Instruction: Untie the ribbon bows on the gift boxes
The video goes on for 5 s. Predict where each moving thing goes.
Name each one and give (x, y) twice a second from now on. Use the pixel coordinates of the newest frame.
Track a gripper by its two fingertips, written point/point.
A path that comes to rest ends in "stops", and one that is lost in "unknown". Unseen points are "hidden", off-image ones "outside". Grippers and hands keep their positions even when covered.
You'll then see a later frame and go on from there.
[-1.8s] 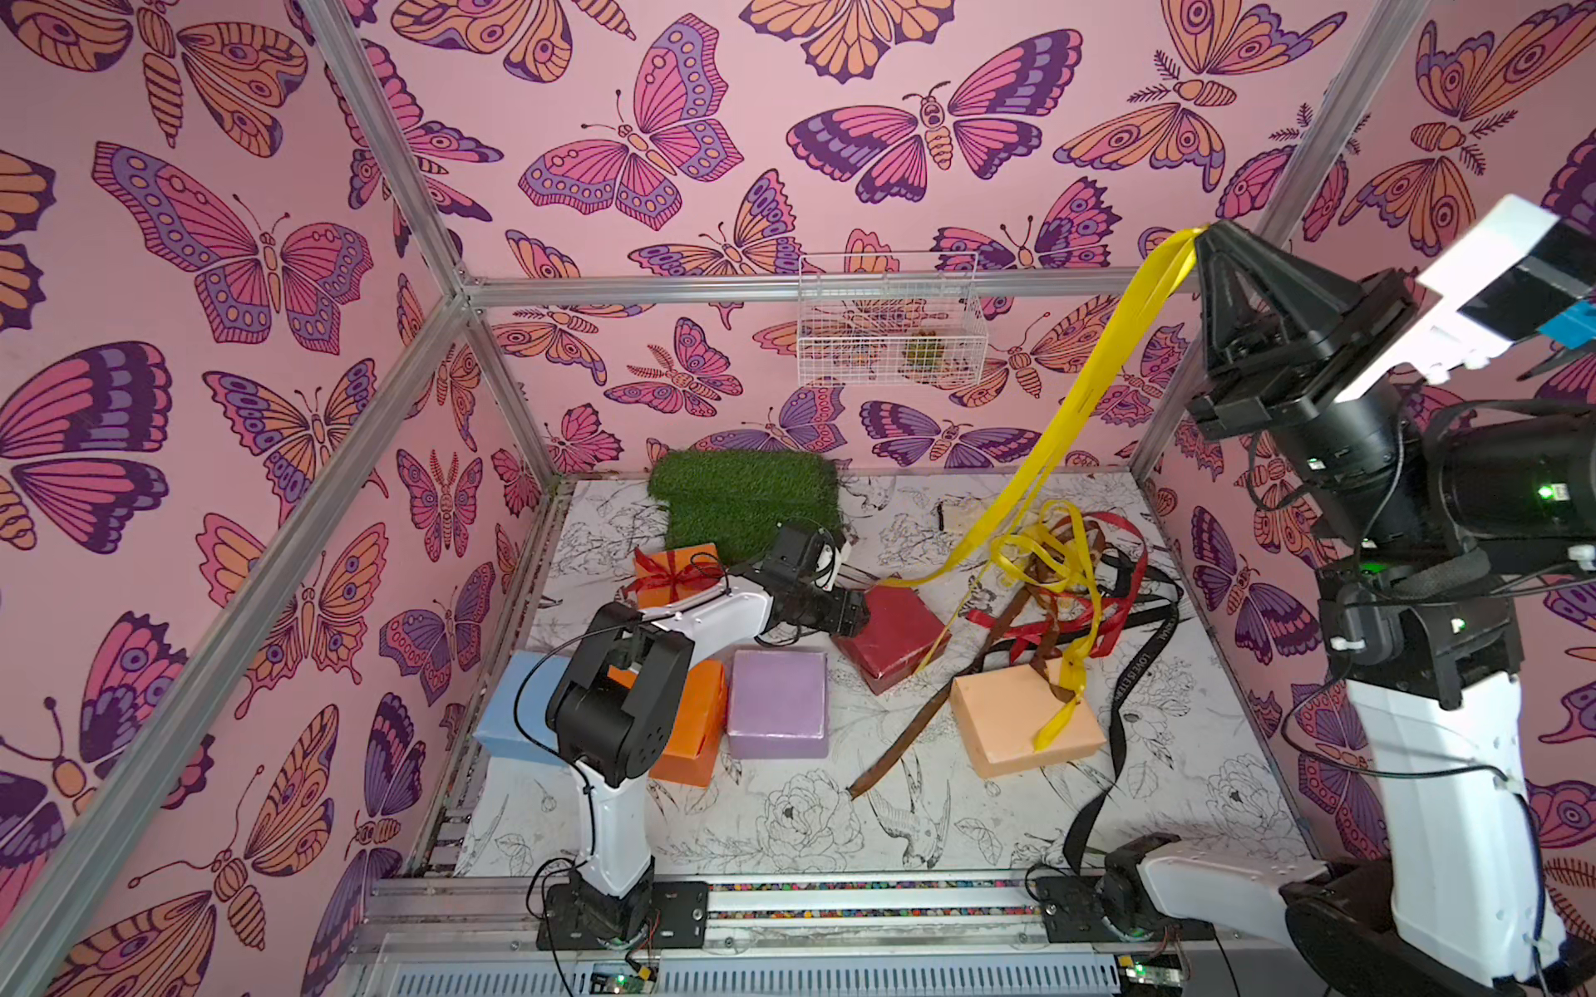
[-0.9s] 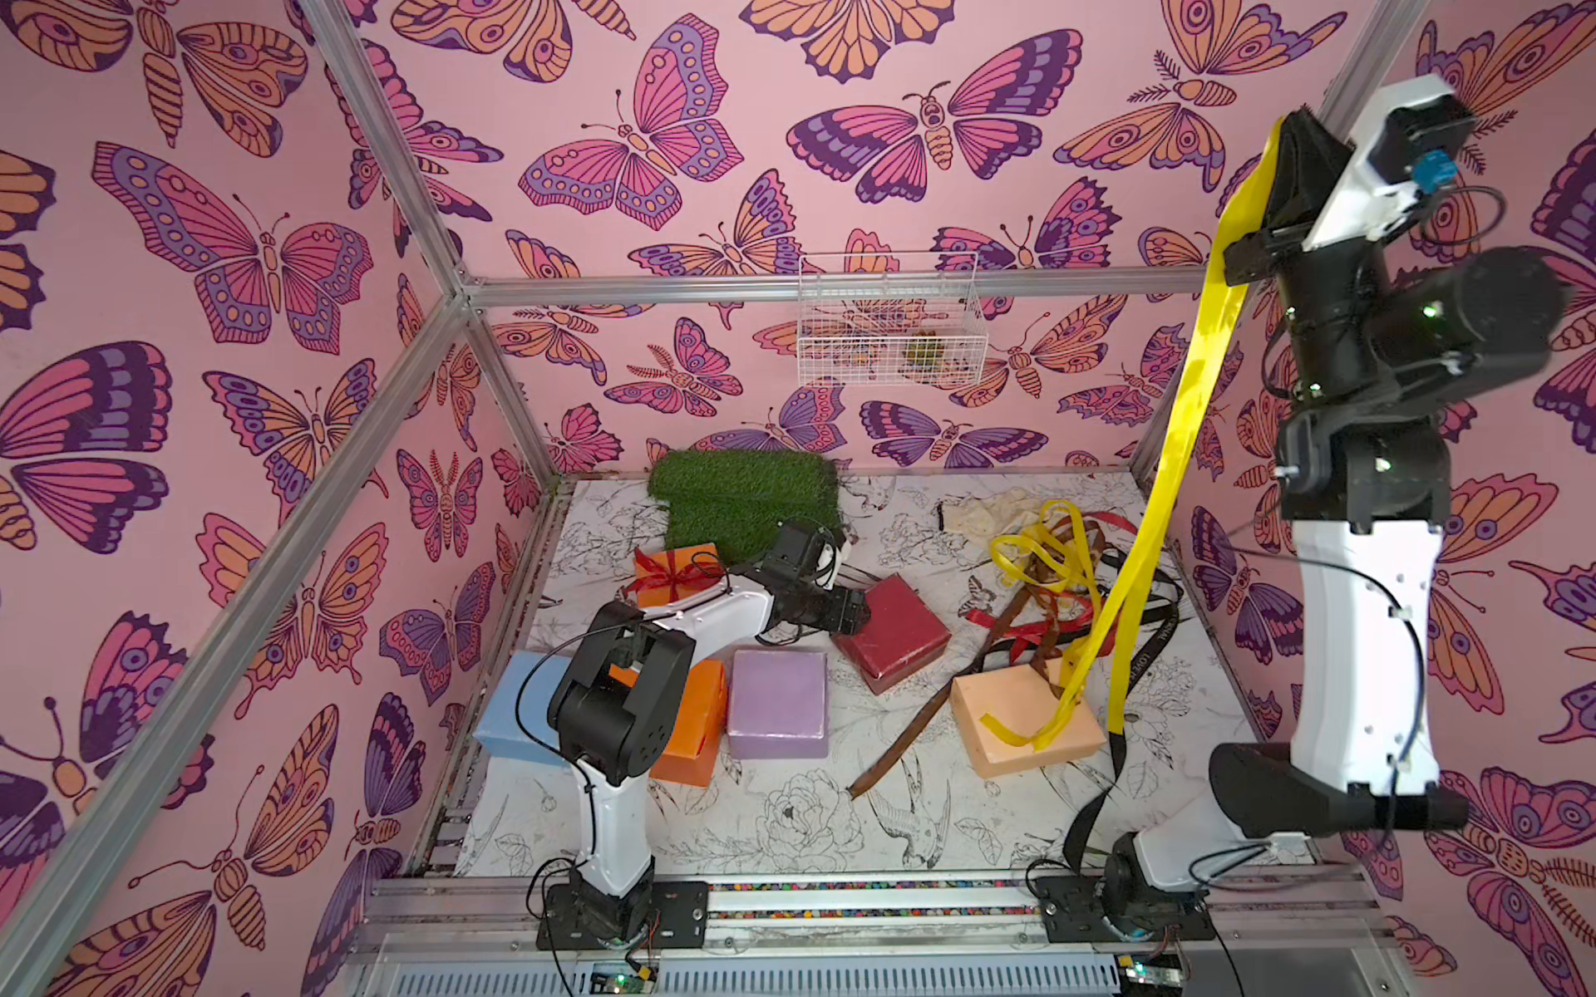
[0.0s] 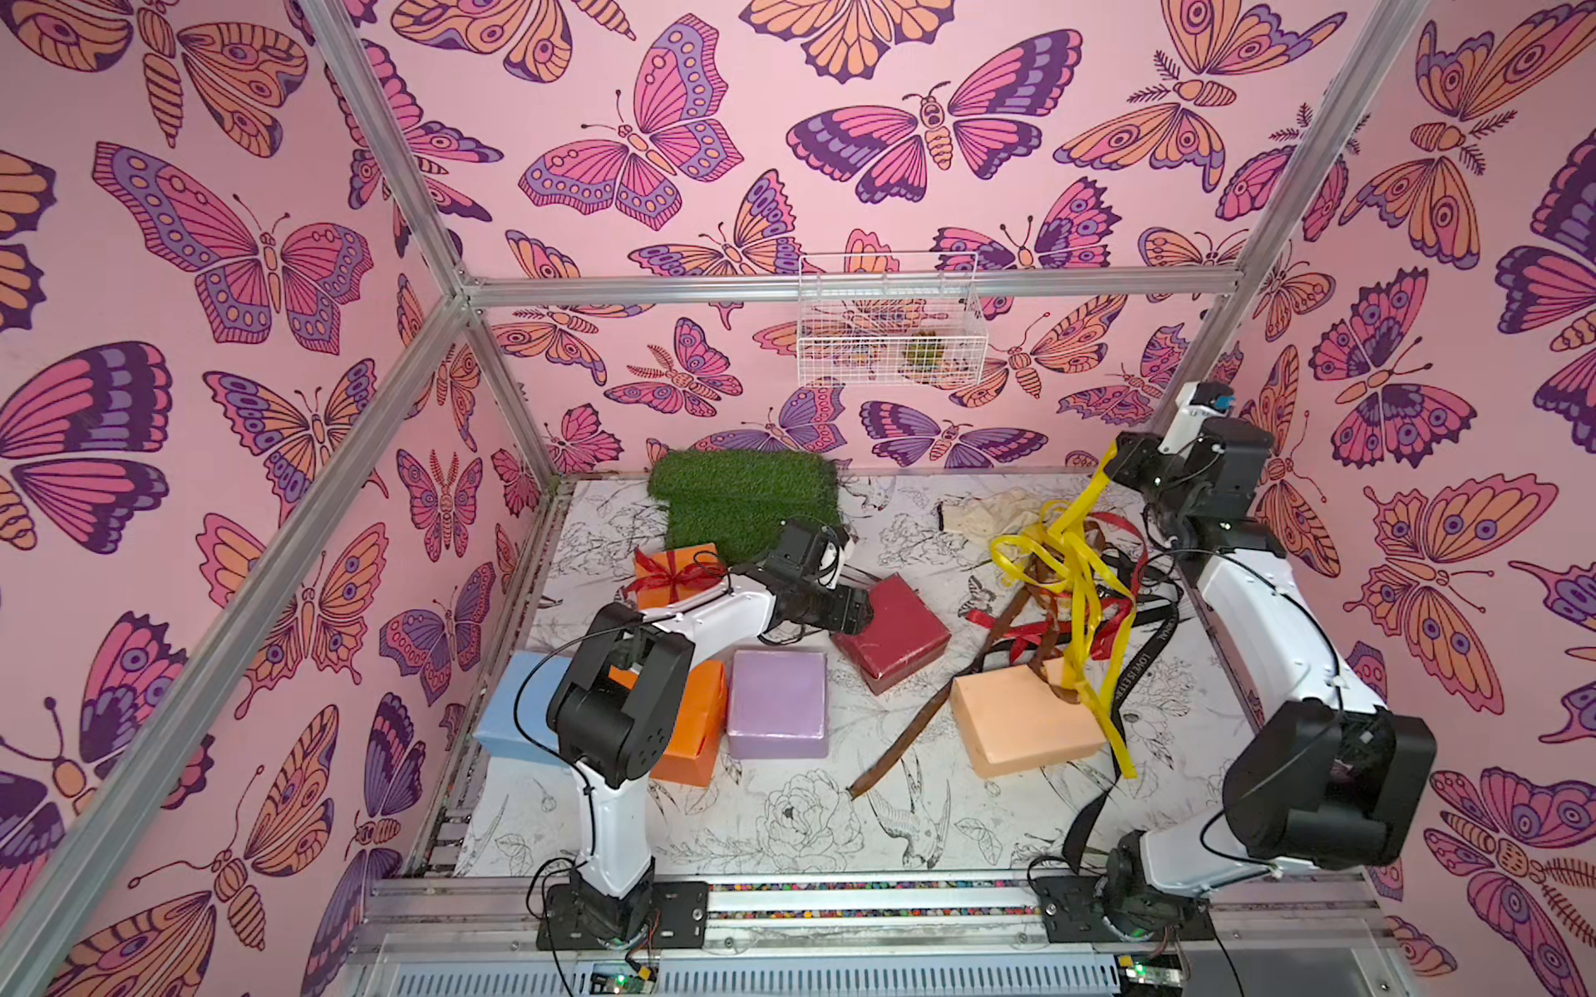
dark red gift box: (888, 631) (888, 631) (888, 631) (890, 631) (906, 604) (926, 571) (940, 548) stops
red ribbon: (676, 581) (676, 581) (676, 581) (676, 581) (676, 581) (676, 581) (676, 581) (676, 581) (676, 581) (677, 582) (710, 583)
robot's left gripper: (834, 608)/(873, 616) (830, 596)/(870, 605) (814, 597)/(856, 600) (834, 627)/(872, 626) (848, 625)/(876, 622) (885, 575)/(905, 573) (895, 544)/(918, 541) (883, 549)/(913, 546) (717, 500)/(761, 484) (616, 569)/(664, 540) (640, 599)/(685, 571)
robot's right gripper: (1122, 428)/(1122, 428) (1060, 504)/(1085, 520) (944, 539)/(973, 546) (905, 598)/(929, 602) (910, 608)/(930, 613) (943, 565)/(962, 574) (955, 522)/(972, 532) (955, 526)/(973, 536) (971, 522)/(992, 530) (874, 552)/(893, 554) (848, 574)/(869, 575)

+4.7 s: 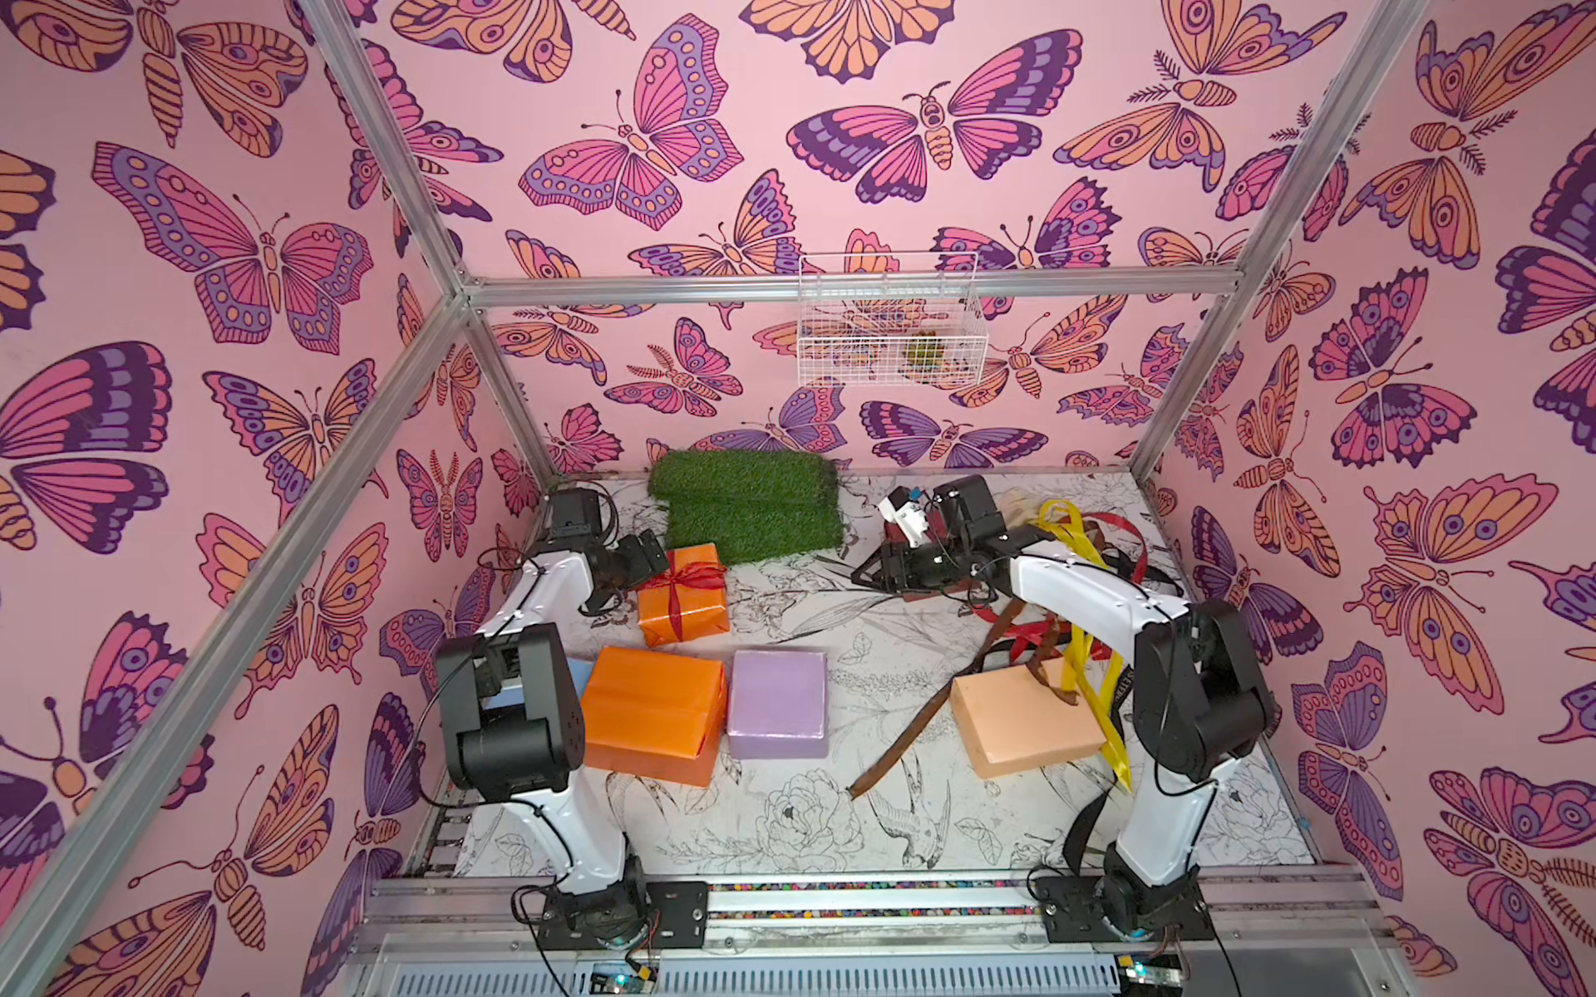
small orange gift box: (681, 593) (731, 591) (790, 590) (822, 587) (835, 586) (843, 595) (858, 613) stops
red ribbon: (678, 583) (732, 583) (792, 580) (823, 577) (837, 576) (844, 585) (856, 603) stops
robot's left gripper: (617, 586)/(665, 558) (671, 595)/(714, 571) (753, 587)/(788, 574) (794, 595)/(827, 587) (790, 592)/(823, 585) (799, 593)/(828, 589) (818, 616)/(846, 616) (812, 613)/(844, 613) (814, 592)/(847, 593) (797, 590)/(835, 591) (816, 600)/(853, 603)
robot's right gripper: (850, 574)/(868, 574) (849, 579)/(870, 581) (853, 591)/(872, 594) (861, 587)/(882, 589) (852, 569)/(875, 567) (855, 588)/(875, 589) (876, 616)/(896, 618) (892, 624)/(914, 623) (884, 609)/(903, 606) (875, 611)/(893, 608) (872, 614)/(890, 612)

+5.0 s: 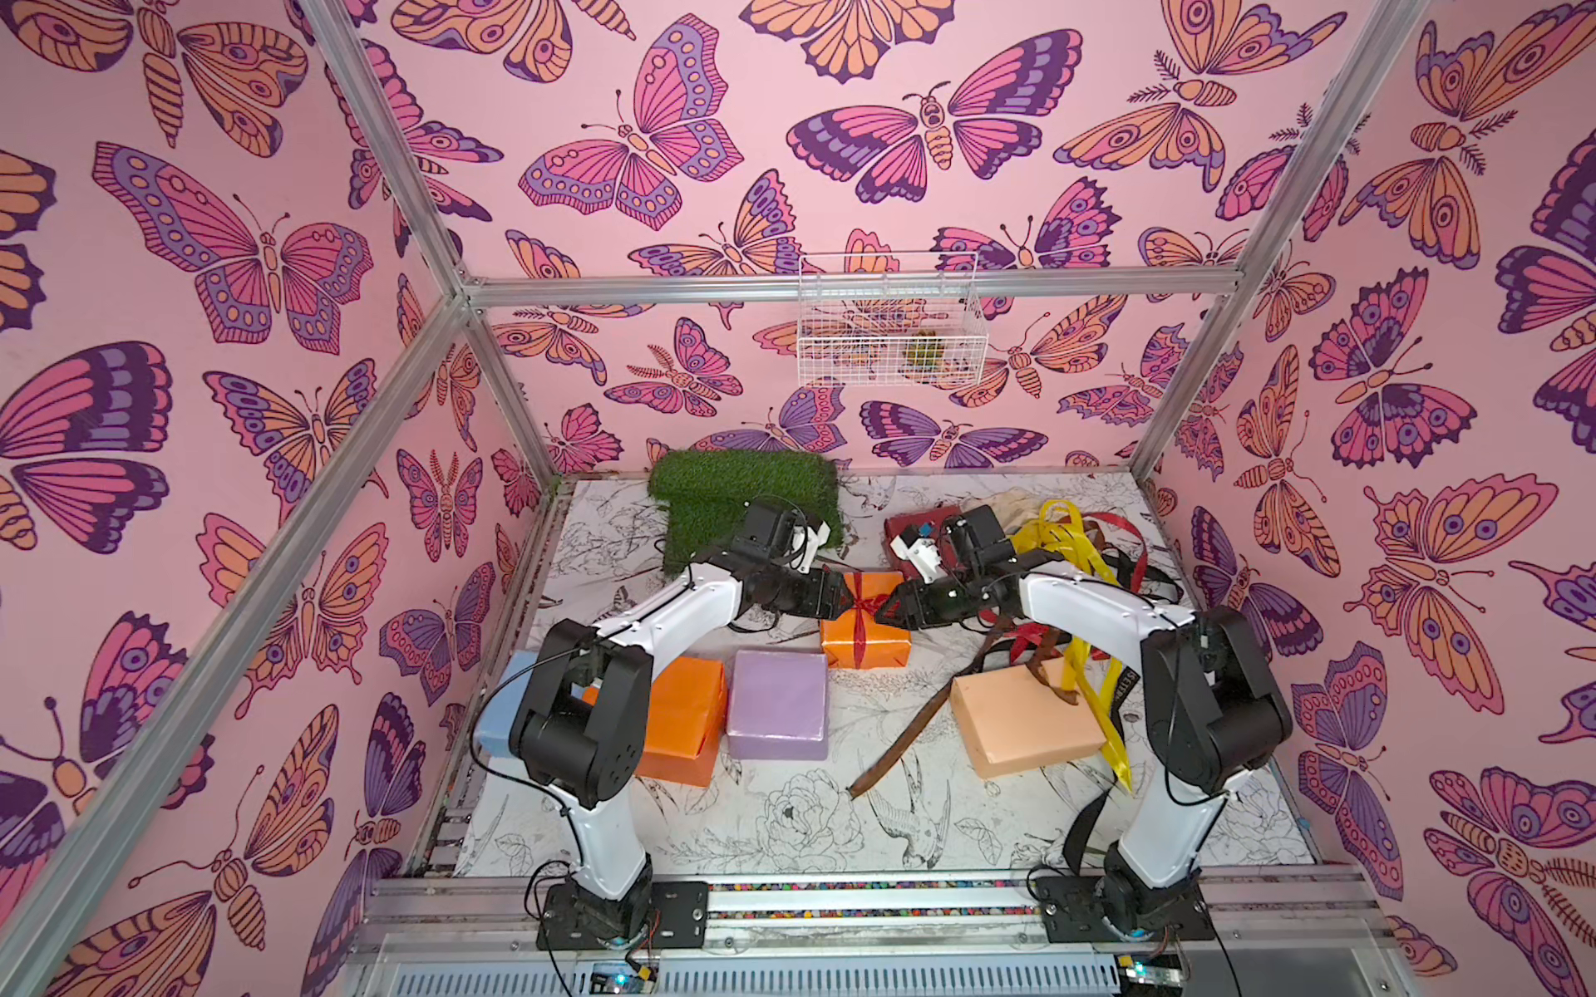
red ribbon: (863, 608) (863, 608) (863, 608) (863, 608) (863, 608) (863, 608) (859, 605) (845, 588) (833, 571) (819, 577) (802, 594)
robot's left gripper: (815, 598)/(852, 602) (814, 604)/(850, 608) (799, 601)/(828, 602) (807, 608)/(834, 603) (813, 609)/(828, 602) (816, 601)/(820, 599) (818, 591)/(818, 591) (818, 533)/(818, 533) (805, 499)/(806, 498) (752, 478)/(753, 478) (692, 540)/(740, 525)

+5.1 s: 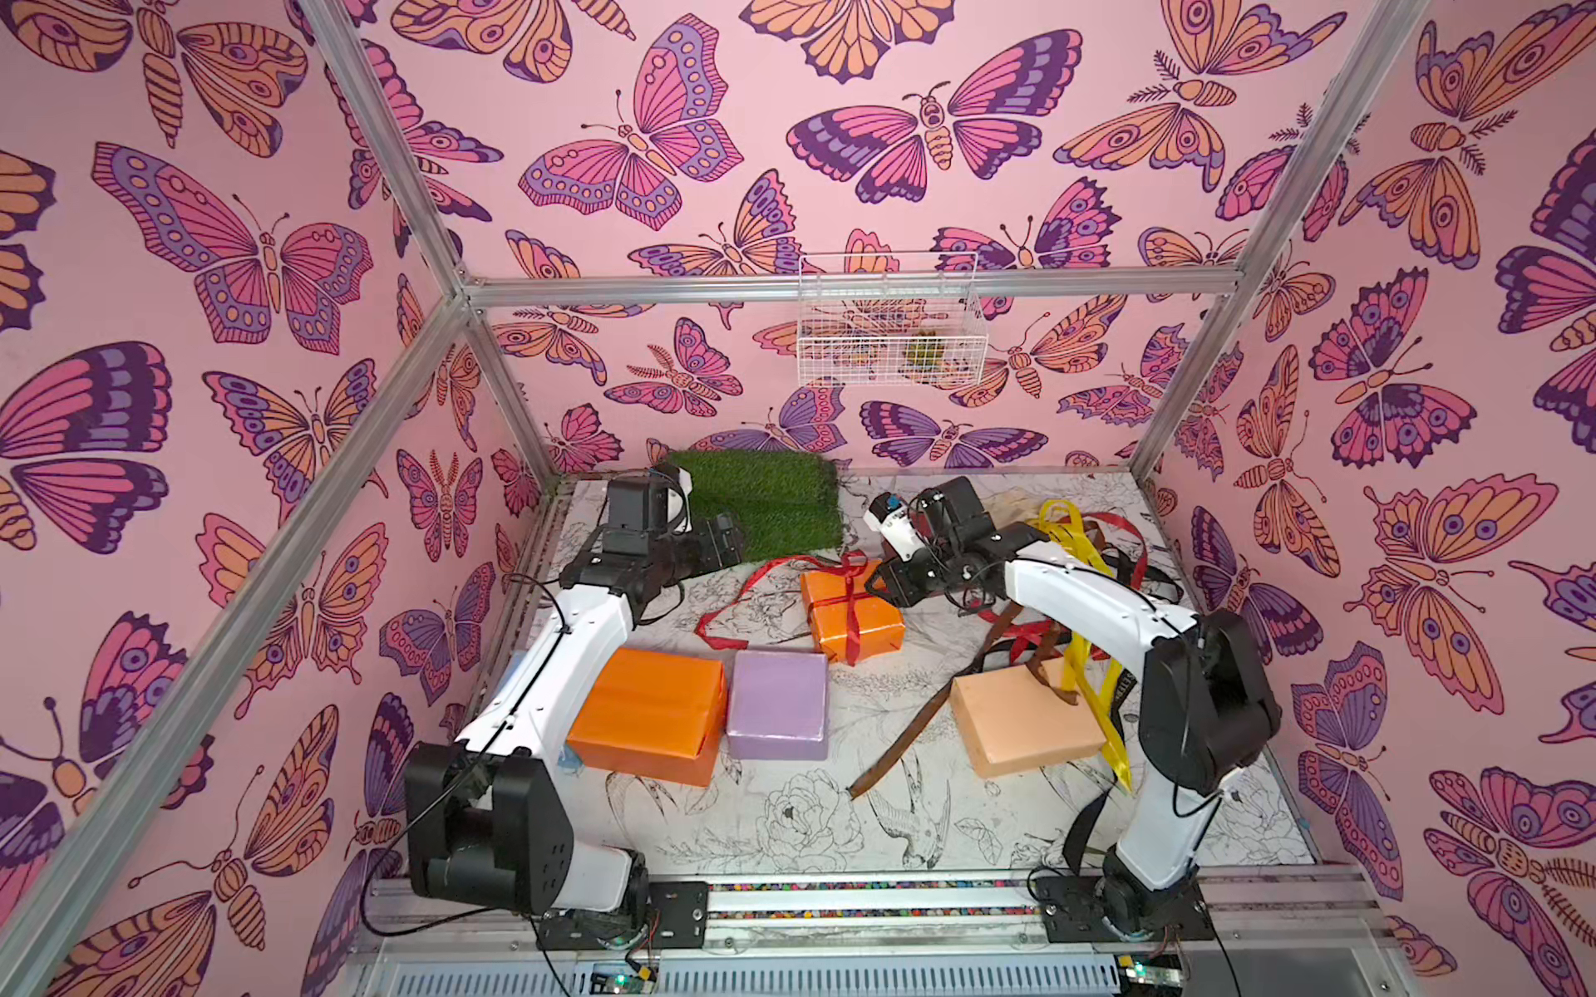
red ribbon: (798, 598) (800, 599) (803, 601) (808, 598) (810, 598) (810, 598) (810, 598) (812, 601) (824, 608) (843, 590) (868, 564)
robot's left gripper: (700, 549)/(748, 534) (778, 602)/(809, 596) (801, 602)/(824, 597) (814, 589)/(835, 585) stops
robot's right gripper: (863, 584)/(880, 572) (857, 594)/(870, 579) (858, 594)/(871, 578) (859, 596)/(871, 581) (862, 593)/(874, 577) (858, 589)/(866, 577) (862, 589)/(867, 582) (864, 587)/(864, 587) (857, 612)/(857, 612) (870, 562)/(870, 562) (885, 502)/(885, 502)

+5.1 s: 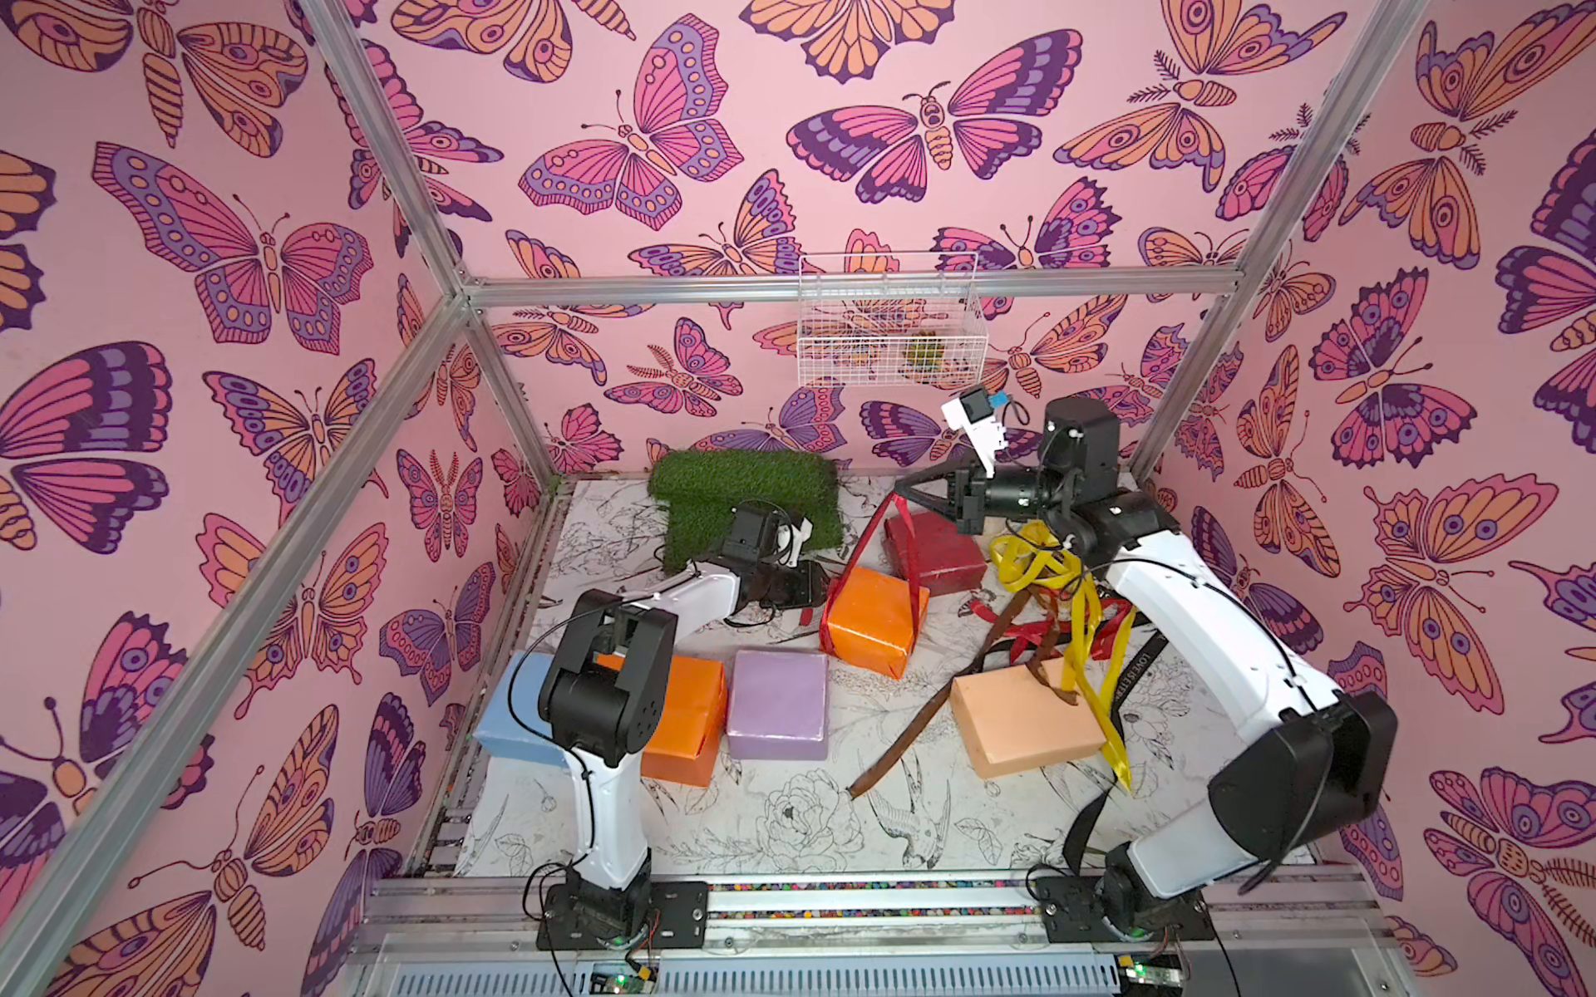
red ribbon: (873, 558) (919, 510) (983, 478) (1055, 448) (1180, 479) (1157, 528) (1116, 566) (1094, 580) (1082, 586) stops
robot's left gripper: (819, 592)/(837, 590) (818, 589)/(836, 587) (820, 591)/(838, 590) (832, 597)/(850, 596) (832, 601)/(850, 600) (831, 603)/(849, 602) (831, 599)/(849, 599) (831, 588)/(850, 588) (825, 588)/(846, 588) (789, 572)/(828, 575) (652, 592)/(712, 585)
robot's right gripper: (895, 486)/(895, 486) (966, 405)/(966, 405) (1034, 346)/(1034, 346) (1209, 247)/(1209, 246) (1426, 153)/(1426, 153) (1242, 224)/(1242, 224) (1167, 351)/(1167, 351) (1087, 467)/(1087, 467) (1063, 511)/(1087, 520) (995, 580)/(1020, 586) (982, 572)/(1015, 572)

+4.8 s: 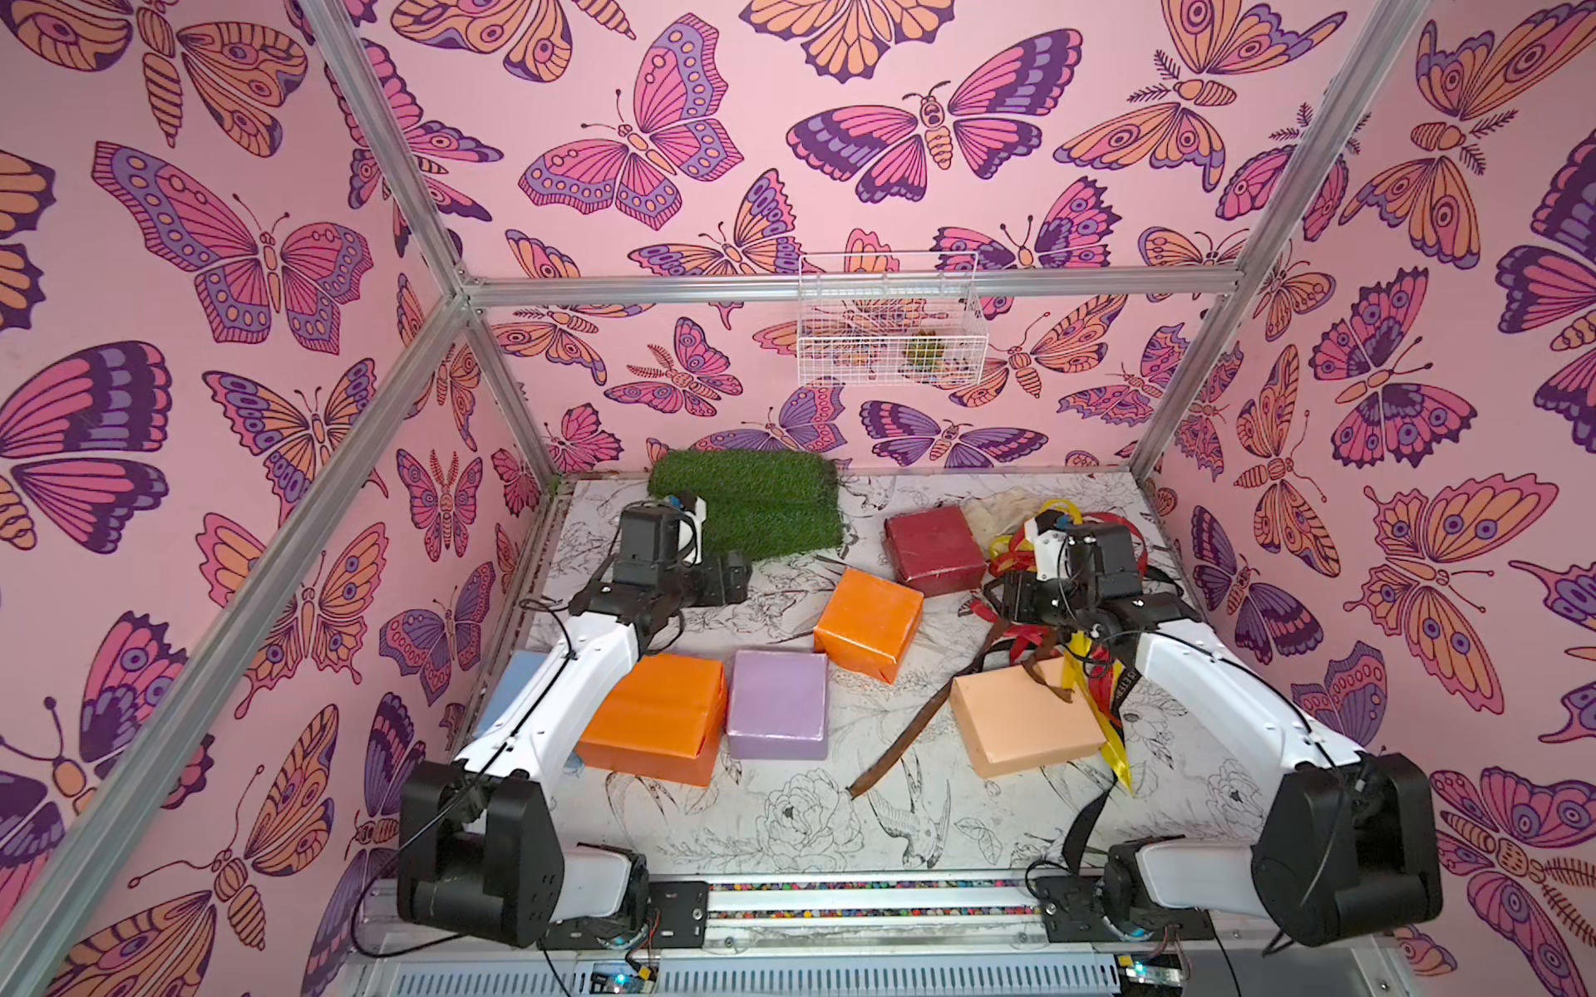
robot's left gripper: (699, 571)/(754, 568) (611, 617)/(670, 602) (601, 610)/(658, 595) (597, 604)/(656, 592) (614, 590)/(674, 586) (615, 588)/(676, 585) (616, 588)/(677, 586) (616, 588)/(677, 586) (605, 596)/(667, 589) stops
robot's right gripper: (983, 587)/(1010, 591) (1001, 581)/(1045, 580) (1048, 586)/(1095, 592) (1057, 587)/(1104, 593) (1042, 610)/(1088, 614) (1036, 597)/(1092, 600) stops

